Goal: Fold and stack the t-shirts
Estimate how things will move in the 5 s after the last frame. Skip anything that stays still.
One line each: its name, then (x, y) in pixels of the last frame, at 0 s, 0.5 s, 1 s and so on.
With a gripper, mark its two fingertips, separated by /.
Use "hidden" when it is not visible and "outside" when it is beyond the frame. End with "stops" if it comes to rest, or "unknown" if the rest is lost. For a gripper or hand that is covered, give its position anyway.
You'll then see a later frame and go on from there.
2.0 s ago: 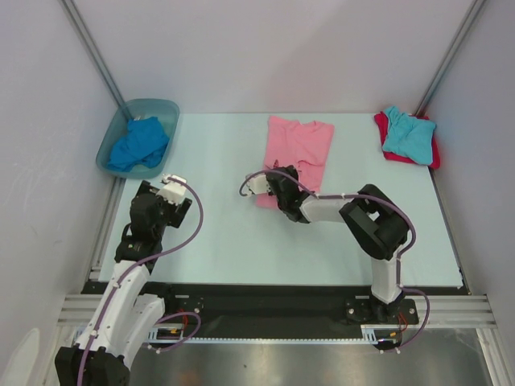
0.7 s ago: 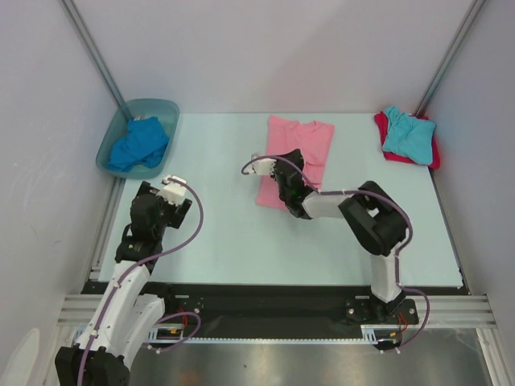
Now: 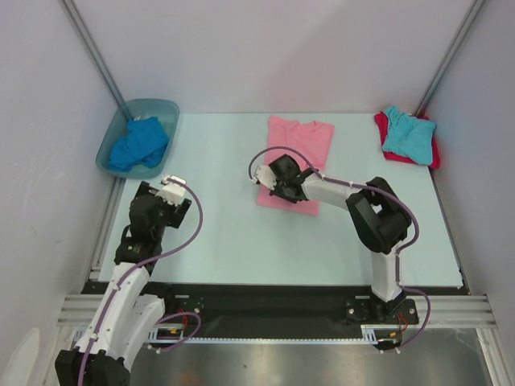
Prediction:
pink t-shirt: (295, 165) (295, 165) (295, 165) (295, 165) (295, 165) (295, 165) (295, 165) (295, 165) (295, 166) (289, 175) (283, 185)
robot's right gripper: (291, 194)/(291, 194) (298, 187)/(298, 187) (307, 163)/(307, 163) (295, 160)/(295, 160) (284, 167)/(284, 167) (282, 181)/(286, 169) (291, 223)/(293, 208) (289, 216)/(292, 201) (291, 207)/(291, 207) (277, 204)/(277, 204) (271, 212)/(271, 212)

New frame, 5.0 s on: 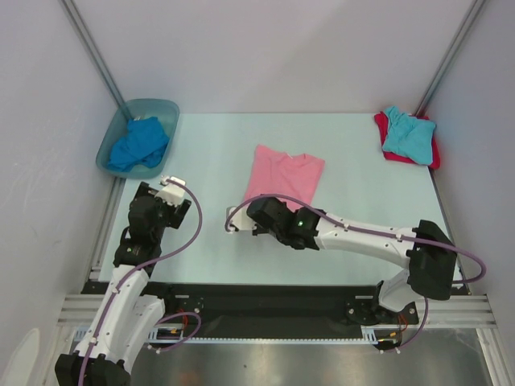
pink t-shirt: (282, 186) (284, 181) (285, 179) (286, 176) stops
robot's right gripper: (272, 209)/(272, 209) (287, 171)/(287, 171) (292, 156)/(292, 156) (301, 150)/(301, 150) (301, 145)/(308, 130) (283, 131)/(295, 120) (288, 172)/(295, 161) (301, 172)/(305, 159) (314, 150)/(315, 138) (311, 155)/(313, 143) (292, 160)/(294, 147)

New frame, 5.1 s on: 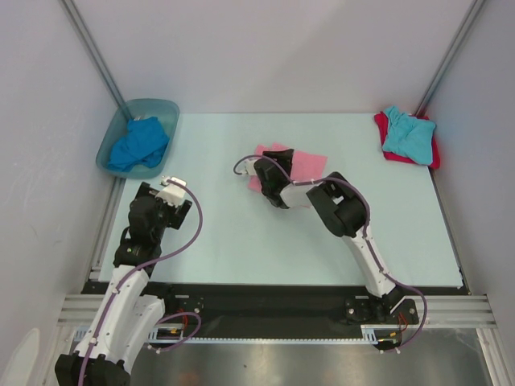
pink t-shirt: (287, 175) (287, 175) (287, 175) (287, 175) (288, 174) (290, 169) (292, 169) (300, 165) (341, 133) (383, 100) (411, 84)
robot's right gripper: (290, 163)/(292, 150) (283, 168)/(288, 153) (288, 197)/(292, 179) (287, 217)/(290, 198) (280, 201)/(285, 183) (286, 190)/(291, 175) (297, 187)/(297, 187) (305, 161)/(305, 161) (335, 123)/(335, 123) (390, 81)/(390, 81) (422, 61)/(422, 61)

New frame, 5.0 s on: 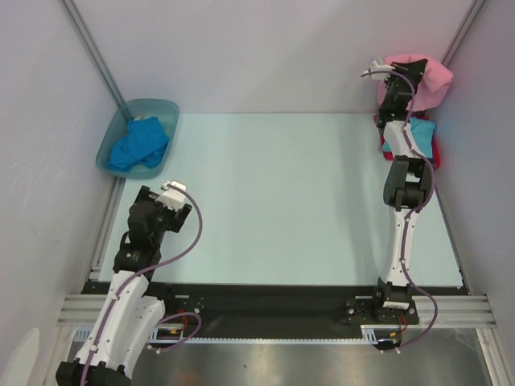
pink t-shirt: (414, 83) (412, 118) (412, 120) (410, 127) (410, 131) (410, 131) (409, 131) (411, 130) (409, 131) stops
robot's right gripper: (423, 60)/(423, 60) (414, 120)/(414, 120) (419, 118)/(419, 118) (414, 135)/(414, 135) (414, 138)/(414, 138) (405, 160)/(416, 139) (424, 112)/(424, 112) (413, 143)/(413, 143) (428, 119)/(428, 119) (413, 125)/(413, 125) (418, 121)/(418, 121)

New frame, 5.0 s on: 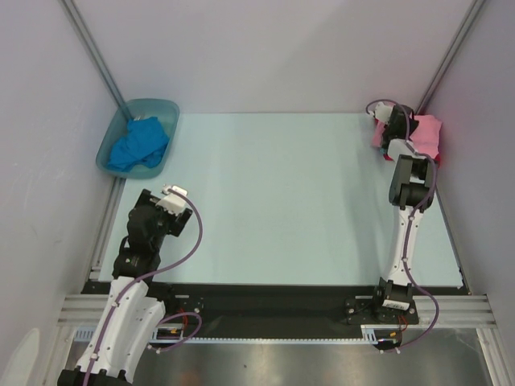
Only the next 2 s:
robot's left gripper: (150, 200)/(177, 212) (150, 200)/(177, 212) (149, 200)/(177, 212) (138, 197)/(168, 204) (147, 198)/(176, 206)
robot's right gripper: (417, 122)/(417, 122) (434, 131)/(434, 131) (434, 135)/(434, 135) (392, 83)/(407, 77) (339, 191)/(349, 185)

